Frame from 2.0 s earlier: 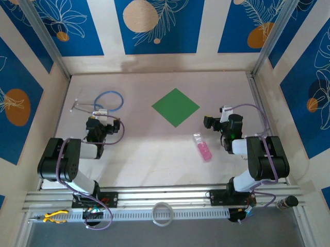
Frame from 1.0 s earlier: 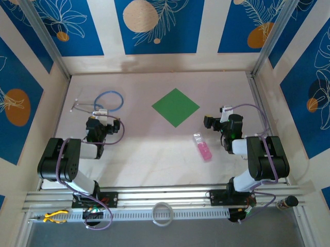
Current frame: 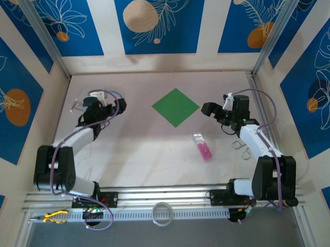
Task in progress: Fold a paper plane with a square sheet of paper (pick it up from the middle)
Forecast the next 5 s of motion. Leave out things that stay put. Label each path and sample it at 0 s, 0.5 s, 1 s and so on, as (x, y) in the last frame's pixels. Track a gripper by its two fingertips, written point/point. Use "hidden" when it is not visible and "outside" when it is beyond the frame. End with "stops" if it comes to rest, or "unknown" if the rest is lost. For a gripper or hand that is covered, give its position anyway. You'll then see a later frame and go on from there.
green square paper sheet: (176, 108) (176, 108) (176, 108) (170, 111) (160, 120) (150, 130) (147, 132) (148, 135) (150, 140) stops
robot's left gripper: (110, 105)/(124, 101) (153, 101)/(167, 102) (166, 108)/(180, 110) (162, 112)/(177, 114) (140, 135)/(157, 131) (139, 125)/(157, 126) (135, 126)/(151, 126) (135, 132)/(152, 131) (136, 146)/(154, 142) (138, 136)/(156, 136) (139, 138)/(157, 139)
robot's right gripper: (203, 108)/(215, 114) (193, 116)/(204, 123) (193, 121)/(204, 129) (192, 122)/(203, 131) (190, 123)/(201, 132) (185, 126)/(197, 134) (183, 127)/(195, 135) (185, 126)/(197, 134) (187, 126)/(199, 134) (181, 124)/(194, 131) (176, 129)/(190, 136)

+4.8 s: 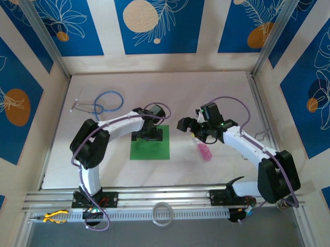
green square paper sheet: (150, 142) (150, 142) (150, 142) (150, 142) (151, 142) (151, 142) (151, 142) (151, 142) (157, 138) (164, 138) (168, 140)
robot's left gripper: (138, 139)/(156, 139) (139, 139)/(157, 140) (140, 140)/(157, 141) (140, 141)/(157, 141) (141, 140)/(159, 139) (141, 142)/(158, 141) (142, 142)/(156, 141) (145, 142)/(154, 141) (153, 139)/(160, 138) (165, 133)/(170, 131) (163, 140)/(168, 137)
robot's right gripper: (179, 128)/(192, 134) (175, 129)/(189, 136) (175, 130)/(189, 137) (175, 129)/(189, 136) (175, 129)/(189, 136) (175, 130)/(189, 136) (175, 130)/(189, 136) (179, 127)/(193, 135) (185, 124)/(199, 133) (190, 121)/(200, 131) (185, 124)/(195, 133)

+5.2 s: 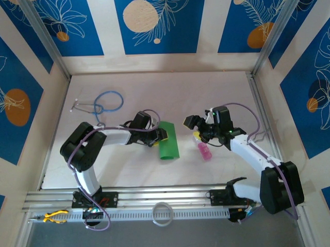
robot's left gripper: (160, 142)/(167, 138) (152, 141)/(160, 138) (151, 142)/(160, 139) (151, 143)/(162, 140) (151, 143)/(163, 140) (152, 143)/(163, 140) (152, 143)/(159, 140) (155, 141)/(160, 139) (154, 140)/(160, 138) (152, 142)/(159, 140) (151, 142)/(159, 140)
robot's right gripper: (184, 124)/(194, 133) (175, 126)/(186, 135) (174, 131)/(181, 136) (174, 135)/(177, 136) (171, 141)/(171, 141) (169, 143)/(170, 144) (169, 143)/(170, 144) (169, 143)/(170, 144) (177, 134)/(178, 134) (181, 135)/(181, 136) (180, 135)/(181, 136)

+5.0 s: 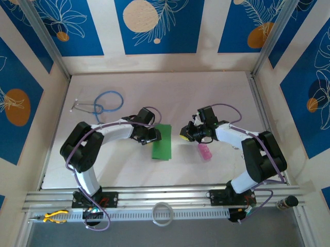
robot's left gripper: (151, 142)/(159, 140) (150, 141)/(158, 139) (150, 141)/(159, 139) (150, 141)/(159, 139) (150, 141)/(159, 139) (150, 141)/(159, 139) (150, 141)/(159, 139) (150, 141)/(159, 139) (150, 141)/(159, 139) (150, 138)/(160, 135) (161, 129)/(162, 129)
robot's right gripper: (180, 135)/(181, 136) (179, 137)/(180, 138) (178, 137)/(180, 138) (178, 137)/(179, 138) (178, 137)/(180, 138) (177, 137)/(179, 138) (174, 138)/(175, 139) (168, 138)/(168, 138) (167, 141)/(167, 141) (171, 139)/(171, 139) (172, 137)/(172, 137)

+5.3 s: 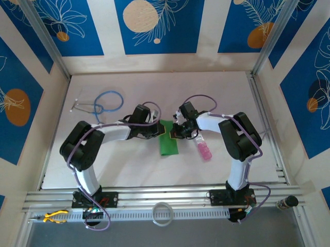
robot's left gripper: (165, 132)/(165, 132) (163, 136)/(163, 136) (161, 138)/(161, 138) (163, 140)/(163, 140) (161, 143)/(161, 143) (164, 143)/(164, 143) (160, 147)/(160, 147) (165, 144)/(165, 144) (162, 151)/(162, 151) (159, 152)/(160, 152) (164, 150)/(164, 150)

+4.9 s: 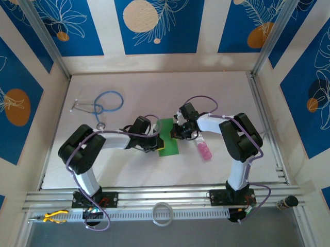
robot's left gripper: (165, 147)/(165, 147) (162, 156)/(162, 156) (160, 153)/(161, 153) (161, 134)/(161, 134) (161, 135)/(161, 135) (161, 129)/(162, 129) (160, 130)/(161, 130) (161, 126)/(161, 126) (160, 127)/(160, 127) (155, 123)/(155, 123) (152, 121)/(152, 121)

